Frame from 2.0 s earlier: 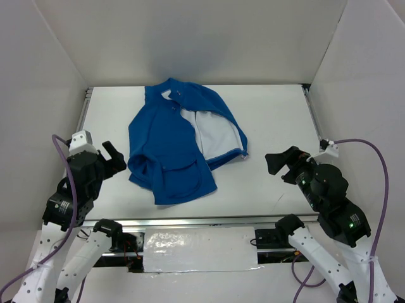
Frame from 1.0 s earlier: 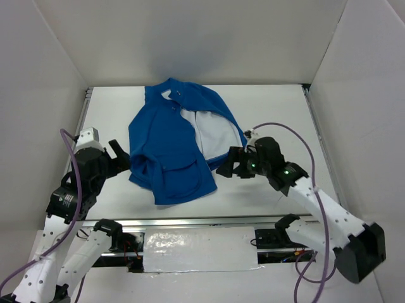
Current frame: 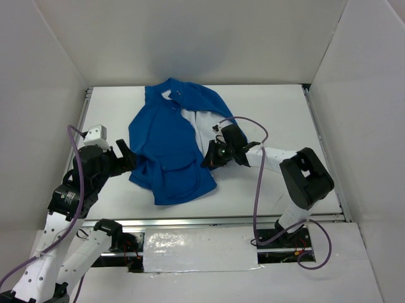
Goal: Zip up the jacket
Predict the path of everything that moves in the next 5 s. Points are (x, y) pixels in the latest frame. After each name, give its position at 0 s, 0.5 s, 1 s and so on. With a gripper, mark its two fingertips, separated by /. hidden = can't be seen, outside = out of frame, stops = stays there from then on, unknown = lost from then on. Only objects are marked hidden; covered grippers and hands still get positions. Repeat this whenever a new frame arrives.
blue jacket with white lining: (181, 140) (176, 144) (176, 149) stops
robot's left gripper: (114, 159)/(135, 155) (163, 182)/(173, 183) (169, 180)/(178, 182) (163, 185)/(174, 186) (163, 187)/(174, 188) (164, 189)/(175, 190) (170, 191)/(177, 193) (171, 188)/(177, 189) (170, 187)/(176, 188) (172, 189)/(176, 189) (176, 189)/(176, 189)
robot's right gripper: (201, 166)/(201, 166) (184, 163)/(184, 163) (175, 168)/(178, 170) (183, 186)/(189, 187) (186, 192)/(196, 191) (193, 189)/(193, 189) (176, 181)/(176, 181) (168, 178)/(168, 178) (174, 184)/(174, 184) stops

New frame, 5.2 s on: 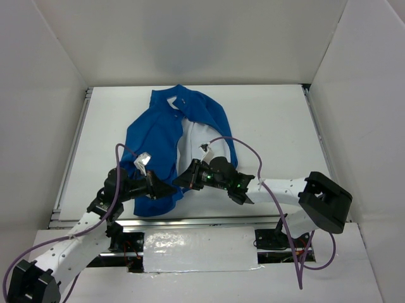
robot's left gripper: (176, 189)/(176, 189) (175, 190)/(175, 190) (168, 189)/(168, 189) (167, 189)/(167, 189) (167, 190)/(167, 190) (167, 190)/(167, 190) (166, 187)/(166, 187) (164, 187)/(164, 187) (159, 183)/(159, 183) stops
robot's right gripper: (173, 181)/(174, 181) (195, 164)/(205, 167) (234, 167)/(246, 174) (230, 169)/(237, 173) (228, 170)/(230, 171) (228, 172)/(228, 172) (207, 163)/(207, 163) (187, 162)/(187, 162) (173, 157)/(173, 157) (231, 164)/(231, 164) (227, 148)/(227, 148)

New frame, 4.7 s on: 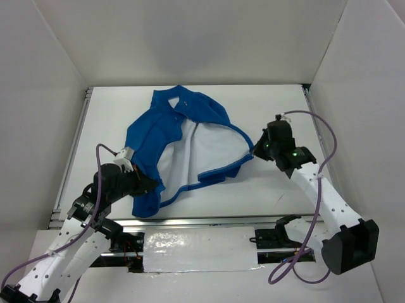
robot's left gripper: (157, 182)/(157, 182) (157, 182)/(157, 182) (157, 182)/(157, 182) (158, 182)/(158, 182) (159, 183)/(159, 183) (160, 183)/(160, 183) (160, 183)/(160, 183) (161, 184)/(161, 184) (161, 184)/(161, 184) (169, 174)/(169, 174) (179, 163)/(179, 163)
robot's right gripper: (252, 150)/(252, 150) (207, 168)/(207, 168) (198, 179)/(207, 177) (198, 179)/(209, 177) (199, 180)/(209, 177) (199, 181)/(210, 178) (202, 183)/(210, 181) (207, 182)/(208, 182) (204, 177)/(204, 177) (199, 180)/(199, 180) (192, 173)/(192, 173)

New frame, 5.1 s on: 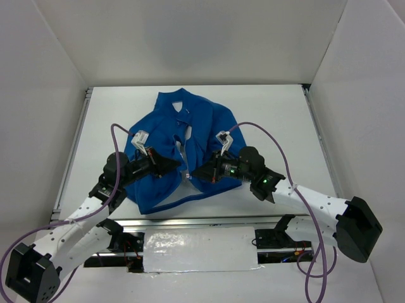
blue jacket with white lining: (183, 153) (183, 154) (184, 156) (184, 157) (184, 158) (184, 158) (184, 158) (184, 158) (184, 158) (184, 160) (184, 161)
robot's left gripper: (180, 162)/(180, 162) (182, 165)/(182, 165) (180, 171)/(180, 171) (179, 171)/(179, 171) (181, 171)/(181, 171) (180, 171)/(180, 171) (180, 172)/(180, 172) (180, 172)/(180, 172) (181, 173)/(181, 173) (177, 170)/(177, 170) (177, 167)/(177, 167)
robot's right gripper: (192, 173)/(192, 173) (196, 170)/(196, 170) (195, 175)/(195, 175) (194, 177)/(194, 177) (194, 176)/(194, 176) (193, 176)/(193, 176) (192, 176)/(192, 176) (192, 174)/(192, 174) (192, 171)/(192, 171) (191, 182)/(191, 182) (191, 179)/(191, 179)

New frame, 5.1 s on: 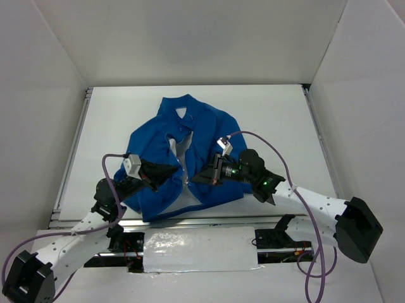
robot's left gripper: (177, 166)/(177, 166) (177, 168)/(177, 168) (171, 162)/(171, 162) (160, 157)/(160, 157) (158, 159)/(158, 159) (159, 160)/(159, 160) (159, 160)/(159, 160) (166, 164)/(166, 164) (171, 167)/(171, 167) (165, 161)/(165, 161) (162, 161)/(162, 161)
robot's right gripper: (191, 179)/(191, 179) (191, 177)/(191, 177) (194, 174)/(194, 174) (206, 171)/(206, 171) (199, 161)/(199, 161) (173, 148)/(173, 148) (197, 164)/(197, 164) (191, 161)/(191, 161) (188, 160)/(188, 160) (173, 144)/(173, 144) (187, 161)/(187, 161)

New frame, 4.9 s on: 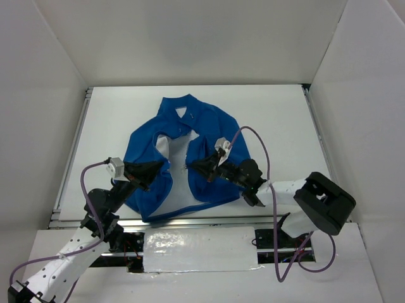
robot's left gripper: (162, 161)/(162, 161) (162, 160)/(162, 160) (162, 161)/(162, 161) (169, 163)/(169, 163) (168, 162)/(168, 162) (168, 164)/(168, 164) (169, 165)/(169, 165) (170, 164)/(170, 164) (168, 160)/(168, 160) (172, 165)/(174, 169) (175, 182)/(177, 189)
robot's right gripper: (189, 163)/(189, 163) (191, 138)/(191, 138) (189, 156)/(189, 156) (186, 171)/(186, 171) (189, 168)/(189, 168) (187, 172)/(187, 172) (188, 171)/(188, 171) (187, 166)/(187, 166) (190, 154)/(190, 154) (196, 170)/(196, 170) (212, 192)/(212, 192)

